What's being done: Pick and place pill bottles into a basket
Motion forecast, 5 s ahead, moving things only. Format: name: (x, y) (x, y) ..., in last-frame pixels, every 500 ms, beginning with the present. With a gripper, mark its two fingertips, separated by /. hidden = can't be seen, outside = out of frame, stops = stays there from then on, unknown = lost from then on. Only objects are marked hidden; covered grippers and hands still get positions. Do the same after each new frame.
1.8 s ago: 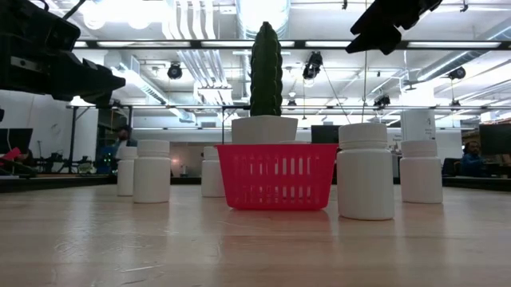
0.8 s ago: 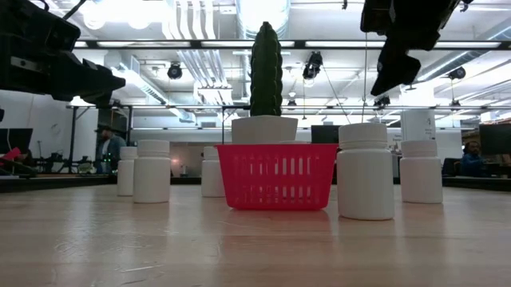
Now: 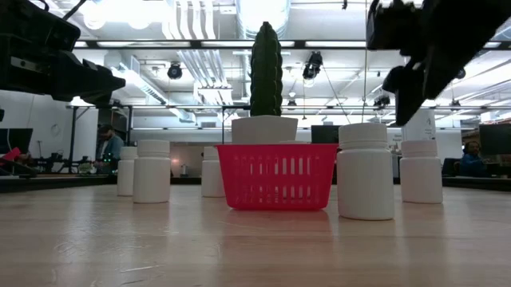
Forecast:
white pill bottle: (421, 171) (421, 171) (421, 171) (421, 171) (421, 171) (421, 171) (413, 161) (372, 111) (331, 60) (308, 60) (301, 90)
robot's right gripper: (426, 103)/(402, 126) (430, 137)/(406, 148) (436, 140)/(409, 151) (438, 150)/(406, 158) (437, 163)/(403, 167) (432, 164)/(404, 167) (424, 164)/(409, 165) (388, 92)/(375, 98) (330, 25)/(321, 36) (312, 46)/(304, 56) (304, 82)/(295, 92)

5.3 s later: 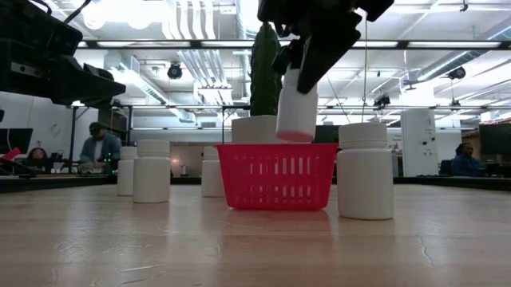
white pill bottle: (298, 105) (298, 112) (299, 124) (300, 139) (300, 154) (306, 159) (307, 160) (307, 160) (303, 161) stops
pink plastic basket: (278, 176) (278, 176) (278, 176) (278, 176) (278, 176) (285, 176) (288, 176) stops
robot's left gripper: (120, 95)/(120, 95) (120, 97)/(120, 97) (120, 102)/(120, 102) stops
robot's right gripper: (301, 94)/(292, 103) (300, 102)/(292, 110) (314, 106)/(299, 111) (312, 114)/(292, 113) (313, 142)/(292, 140) (320, 148)/(298, 147) (322, 148)/(297, 147) (320, 148)/(296, 148) (318, 150)/(294, 149) stops

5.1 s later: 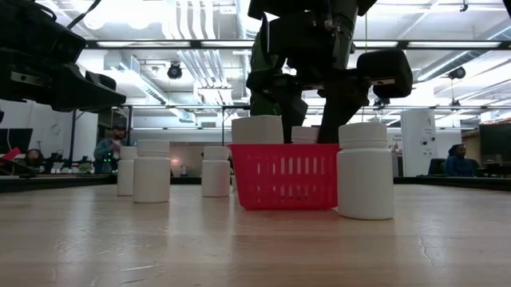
robot's right gripper: (318, 152)/(293, 149) (317, 151)/(292, 149) (322, 152)/(292, 150) (322, 152)/(292, 150) (322, 152)/(291, 150) (317, 151)/(288, 148) (316, 150)/(288, 148) (318, 151)/(284, 148) (320, 149)/(282, 147) (311, 100)/(278, 111) (357, 20)/(304, 74)

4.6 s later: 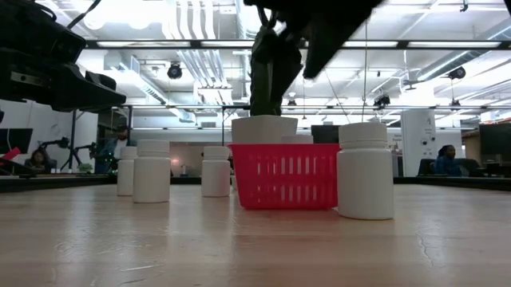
white pill bottle: (365, 171) (365, 171) (365, 171) (365, 171) (365, 171) (365, 171) (365, 171) (365, 171) (365, 171) (368, 171) (378, 171)
robot's right gripper: (312, 76)/(278, 99) (364, 12)/(306, 72) (349, 47)/(296, 87) (378, 93)/(320, 120) (398, 107)/(337, 130) (397, 112)/(337, 132) (405, 115)/(338, 130) (404, 125)/(337, 134) (427, 124)/(350, 134) (423, 124)/(348, 133) (444, 119)/(360, 131)

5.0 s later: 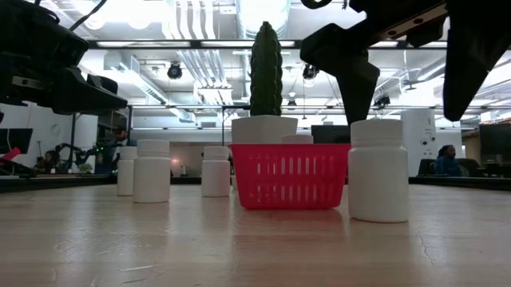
white pill bottle: (378, 171) (377, 171) (377, 171) (377, 171) (377, 171) (377, 171) (377, 171) (385, 171) (361, 132) (310, 69) (271, 63)
robot's right gripper: (444, 119)/(360, 131) (428, 118)/(347, 127) (434, 131)/(352, 137) (430, 136)/(349, 141) (427, 135)/(347, 140) (430, 143)/(350, 147) (431, 146)/(351, 149) (413, 147)/(362, 149) (404, 144)/(369, 145) (356, 37)/(326, 54) (265, 47)/(258, 57)

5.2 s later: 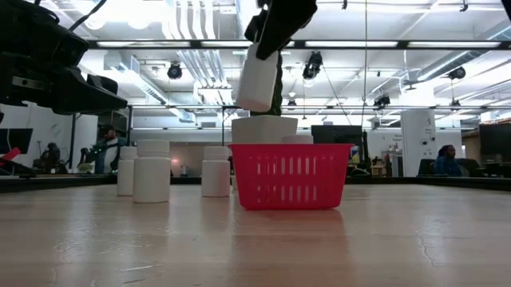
white pill bottle: (259, 77) (258, 102) (258, 128) (259, 146) (261, 160) (262, 171) stops
robot's right gripper: (262, 60)/(256, 69) (261, 81)/(256, 88) (260, 112)/(255, 118) (259, 129)/(254, 132) (260, 143)/(255, 146) (263, 147)/(258, 149) (260, 142)/(255, 145) (261, 141)/(255, 144) (261, 139)/(255, 142) (249, 89)/(244, 96) (259, 56)/(258, 58)

